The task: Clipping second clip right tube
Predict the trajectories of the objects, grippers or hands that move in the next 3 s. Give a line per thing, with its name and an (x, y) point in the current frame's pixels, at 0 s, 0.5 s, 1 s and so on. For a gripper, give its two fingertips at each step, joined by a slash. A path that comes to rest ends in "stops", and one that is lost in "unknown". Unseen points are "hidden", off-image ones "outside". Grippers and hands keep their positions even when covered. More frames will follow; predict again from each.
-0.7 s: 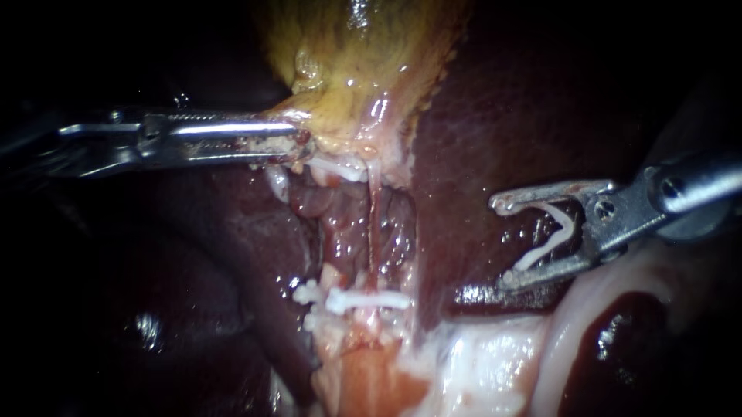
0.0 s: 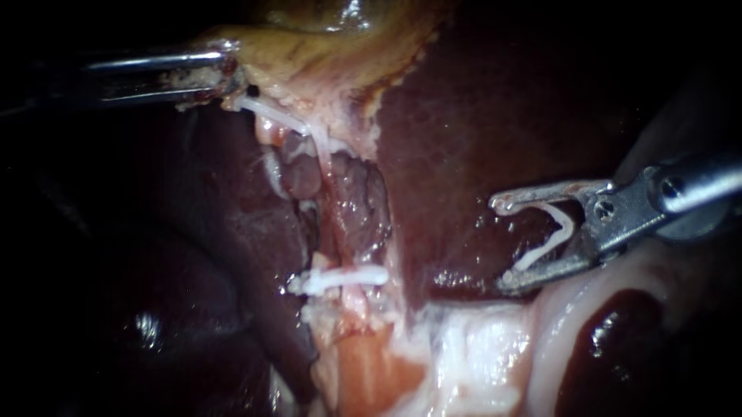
white surgical clip: (541, 233) (522, 219) (429, 237) (373, 266) (336, 292) (336, 294) (330, 292)
right gripper: (492, 203)/(501, 284) (473, 186)/(473, 268) (389, 207)/(374, 277) (332, 243)/(318, 309) (290, 275)/(284, 338) (286, 283)/(285, 329) (279, 287)/(282, 306)

